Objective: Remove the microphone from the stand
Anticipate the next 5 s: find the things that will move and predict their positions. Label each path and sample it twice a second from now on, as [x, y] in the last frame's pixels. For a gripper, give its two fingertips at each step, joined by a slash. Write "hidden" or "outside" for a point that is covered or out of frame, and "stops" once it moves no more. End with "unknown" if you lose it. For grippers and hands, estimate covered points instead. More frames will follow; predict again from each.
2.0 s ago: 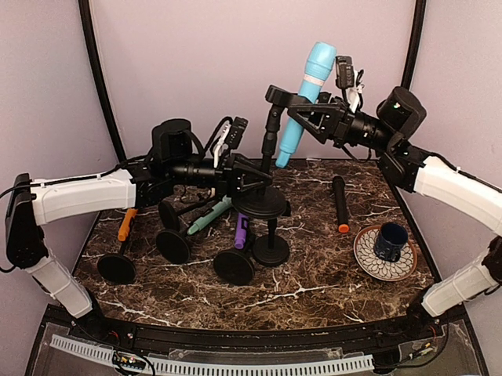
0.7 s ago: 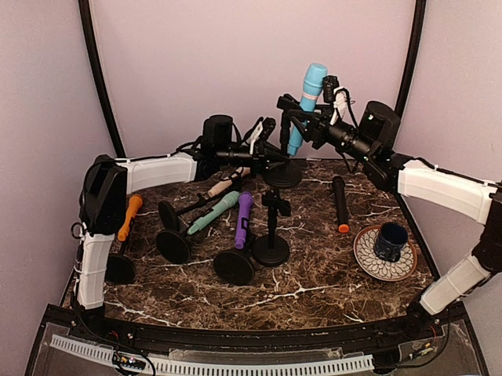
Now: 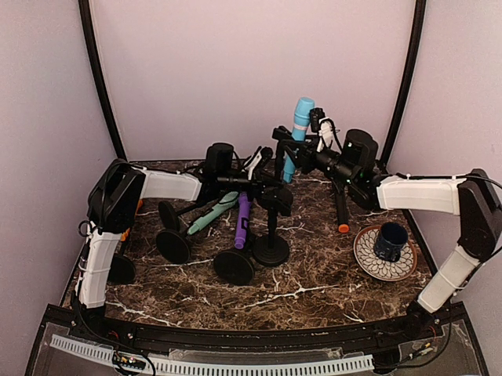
light blue microphone: [298, 139] [293, 153] [294, 157] [293, 159] [293, 165] [292, 169] [291, 170] [291, 170] [293, 168] [293, 168] [289, 168]
black microphone stand with spring clamp: [278, 172] [275, 190] [276, 194] [277, 194] [276, 197] stops
left gripper: [282, 186]/[280, 181] [279, 204]/[277, 197] [265, 208]/[271, 184] [267, 185]/[259, 162] [255, 171]/[245, 149] [248, 163]/[238, 142] [252, 164]/[243, 144] [249, 169]/[238, 153] [247, 167]/[235, 151] [247, 167]/[235, 151] [251, 170]/[240, 153]
right gripper: [281, 144]/[291, 139] [278, 158]/[288, 154] [278, 162]/[289, 158] [278, 164]/[288, 160] [277, 170]/[287, 165] [276, 167]/[288, 163] [277, 148]/[294, 147] [284, 141]/[297, 141] [290, 143]/[303, 142] [281, 139]/[299, 139] [281, 139]/[298, 139]

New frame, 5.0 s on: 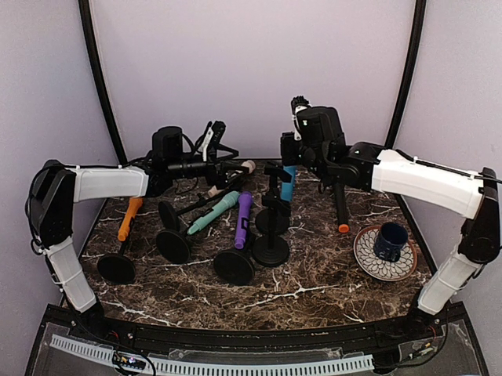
light blue microphone: [289, 168] [285, 164] [282, 163] [282, 163] [282, 163] [282, 163] [295, 162] [321, 166] [333, 189] [331, 204] [324, 208]
left gripper: [249, 169]/[238, 153] [270, 182]/[273, 162] [269, 177]/[269, 164] [270, 174]/[270, 163] [271, 171]/[271, 161] [271, 171]/[271, 162] [271, 170]/[271, 163] [274, 170]/[272, 163] [273, 170]/[268, 159] [224, 170]/[228, 159] [186, 186]/[193, 177]
right gripper: [282, 139]/[298, 139] [277, 138]/[290, 134] [275, 139]/[288, 134] [275, 139]/[288, 134] [275, 139]/[288, 134] [275, 139]/[288, 134] [287, 136]/[300, 132] [315, 138]/[328, 135] [325, 159]/[337, 156] [320, 174]/[333, 173] [314, 182]/[328, 182]

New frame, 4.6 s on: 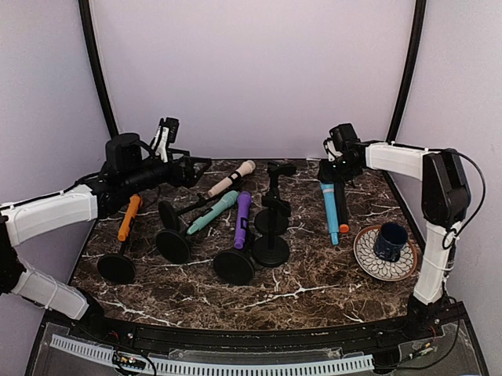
purple microphone: [242, 219] [242, 219] [242, 219] [242, 219] [242, 219] [242, 219] [242, 219] [244, 218] [217, 190] [210, 171] [211, 156]
black microphone stand with ring clip: [238, 255] [238, 255] [238, 255] [238, 255] [238, 255] [238, 255] [238, 255] [237, 254] [235, 240] [234, 231] [233, 224]
left gripper: [204, 170]/[212, 161] [179, 192]/[185, 184] [182, 200]/[189, 193] [192, 203]/[198, 196] [232, 218]/[235, 211] [246, 224]/[247, 216] [248, 224]/[248, 217] [249, 223]/[249, 217] [228, 202]/[228, 195] [223, 188]/[222, 181] [223, 176]/[221, 168]
right gripper: [318, 176]/[332, 175] [312, 184]/[326, 184] [311, 183]/[327, 183] [312, 169]/[325, 168] [322, 160]/[330, 154] [325, 164]/[333, 158] [325, 164]/[333, 158] [326, 166]/[333, 160] [328, 156]/[335, 149] [305, 162]/[311, 153] [272, 174]/[277, 161]

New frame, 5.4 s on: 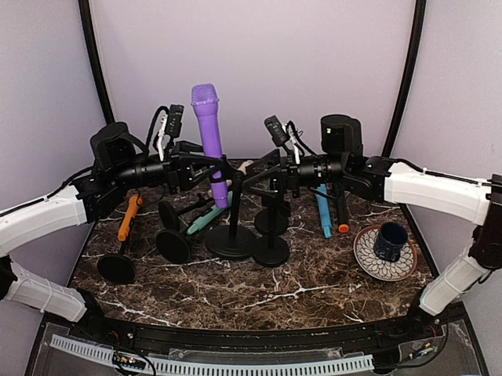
purple microphone: [212, 143] [216, 150] [217, 154] [217, 159] [211, 159] [203, 162] [199, 169] [197, 183] [193, 198] [191, 204] [192, 203]
black microphone stand with ring clip: [232, 219] [234, 223] [235, 222] [235, 222] [231, 221] [224, 224] [221, 230] [222, 241] [220, 251] [219, 255] [218, 255]
left gripper: [224, 165]/[220, 157] [226, 164]/[222, 157] [227, 157]/[222, 150] [227, 149]/[221, 143] [220, 147]/[214, 142] [210, 152]/[205, 147] [206, 161]/[201, 156] [204, 176]/[199, 171] [200, 193]/[195, 187] [198, 201]/[193, 195] [199, 198]/[195, 193]
right gripper: [242, 186]/[246, 168] [233, 191]/[238, 177] [230, 194]/[235, 184] [228, 200]/[233, 192] [221, 198]/[228, 192] [212, 201]/[220, 195] [208, 208]/[217, 202] [209, 221]/[217, 215] [207, 232]/[215, 226] [205, 239]/[213, 233] [204, 239]/[213, 233]

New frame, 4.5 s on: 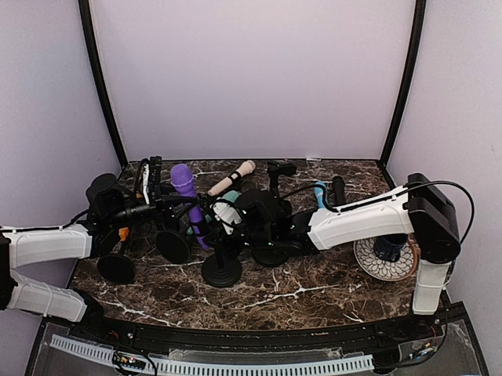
purple microphone: [191, 204] [192, 203] [189, 204] [188, 201] [193, 192] [182, 177] [161, 146] [152, 152] [154, 161] [167, 170] [199, 170]
black microphone stand with ring clip: [219, 255] [218, 255] [217, 256] [216, 256] [217, 253] [218, 250] [222, 244] [232, 226] [238, 216] stops
left gripper: [198, 201]/[193, 195] [199, 198]/[195, 193] [195, 199]/[190, 194] [195, 196]/[190, 190] [199, 185]/[193, 180] [187, 170]/[181, 165] [167, 137]/[159, 134] [159, 142]/[151, 139] [161, 151]/[154, 148] [174, 160]/[168, 156] [205, 162]/[199, 156]
right gripper: [205, 239]/[213, 233] [204, 239]/[213, 233] [203, 240]/[212, 233] [203, 239]/[211, 233] [205, 235]/[213, 229] [206, 232]/[215, 226] [212, 226]/[221, 220] [224, 211]/[232, 205] [228, 197]/[233, 190] [221, 186]/[221, 174] [212, 197]/[220, 184]

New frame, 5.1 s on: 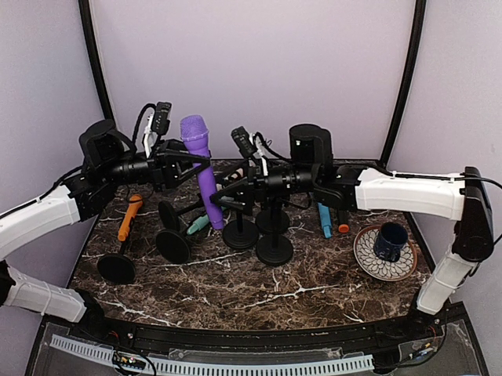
light blue microphone: [323, 208] [323, 208] [323, 208] [323, 208] [323, 208] [323, 208] [320, 208] [314, 208] [310, 208] stops
purple microphone: [204, 170] [207, 168] [230, 160] [313, 134] [347, 173] [356, 190] [353, 199] stops
left gripper: [210, 162]/[204, 156] [213, 159]/[206, 154] [211, 158]/[197, 145] [190, 149]/[173, 142] [183, 153]/[165, 146] [180, 154]/[162, 147] [180, 155]/[162, 148] [180, 155]/[162, 148] [190, 178]/[180, 173] [195, 199]/[187, 196] [194, 206]/[181, 204]
right gripper: [211, 199]/[220, 186] [202, 201]/[215, 192] [222, 190]/[233, 184] [300, 153]/[311, 150] [338, 187]/[350, 185] [349, 201]/[362, 201] [346, 202]/[360, 202] [343, 200]/[356, 201] [341, 192]/[354, 191] [340, 182]/[351, 177] [340, 181]/[350, 175]

